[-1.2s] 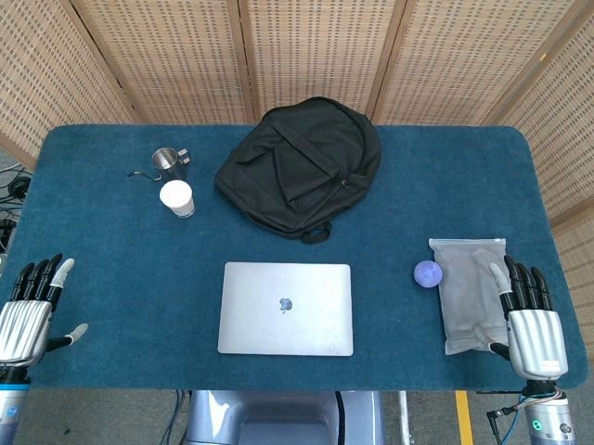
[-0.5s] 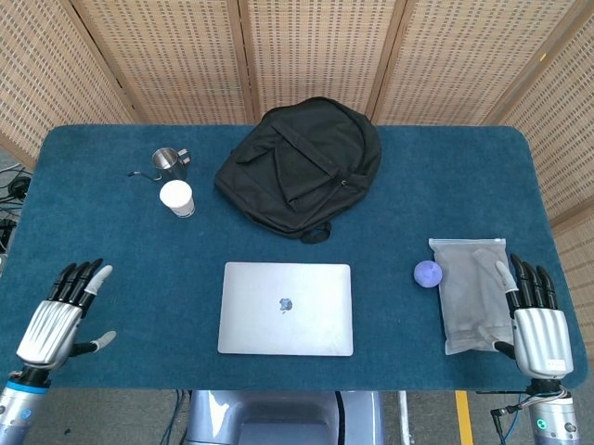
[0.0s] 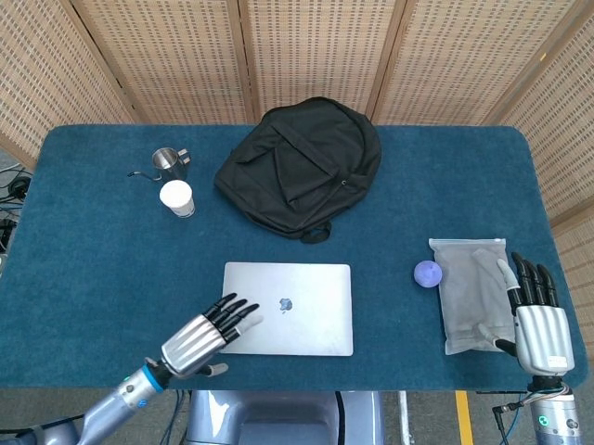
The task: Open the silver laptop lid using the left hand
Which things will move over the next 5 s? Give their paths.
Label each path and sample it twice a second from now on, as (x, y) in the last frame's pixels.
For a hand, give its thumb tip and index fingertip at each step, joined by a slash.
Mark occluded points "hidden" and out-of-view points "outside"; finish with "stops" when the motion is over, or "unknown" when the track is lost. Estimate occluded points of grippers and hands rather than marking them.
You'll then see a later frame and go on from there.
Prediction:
silver laptop: (286, 309) (286, 309) (286, 309) (286, 309) (287, 302) (288, 293) (292, 283) (294, 275) stops
left robot hand: (226, 367)/(261, 318) (274, 372)/(317, 334) (285, 362)/(327, 325) (285, 357)/(326, 318) (285, 349)/(323, 313) (285, 339)/(320, 306) (289, 325)/(324, 293) (291, 311)/(327, 277) (290, 298)/(324, 262) (288, 289)/(319, 253) (285, 285)/(315, 248)
right robot hand: (481, 326)/(499, 261) (480, 325)/(499, 259) (482, 324)/(500, 259) (482, 324)/(501, 259) (482, 324)/(501, 259) (482, 324)/(501, 259) (477, 327)/(492, 261) (465, 333)/(466, 275) (434, 338)/(414, 302) (397, 337)/(368, 316) (373, 337)/(345, 313)

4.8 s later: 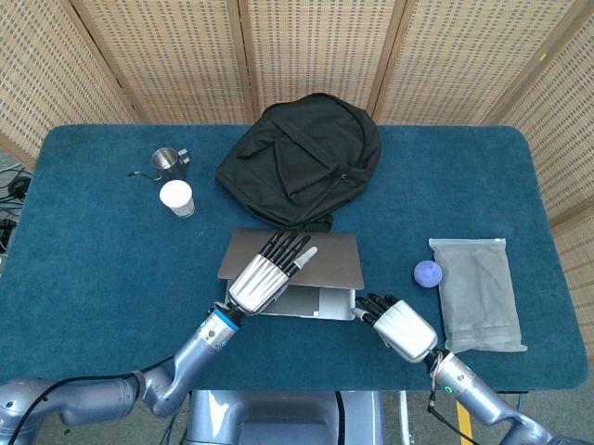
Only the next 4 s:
silver laptop: (292, 273) (291, 273) (291, 273) (291, 273) (291, 271) (292, 261) (293, 249) stops
left robot hand: (286, 286)/(316, 249) (284, 284)/(314, 247) (279, 280)/(308, 242) (264, 262)/(289, 222) (254, 232)/(276, 191) (257, 209)/(278, 168) (251, 184)/(269, 142) (254, 183)/(273, 139) (228, 196)/(245, 148)
right robot hand: (382, 335)/(354, 311) (360, 341)/(332, 317) (355, 340)/(328, 317) (353, 339)/(327, 317) (352, 339)/(326, 317) (351, 339)/(325, 316) (351, 338)/(325, 316) (352, 338)/(326, 316) (368, 318)/(342, 288)

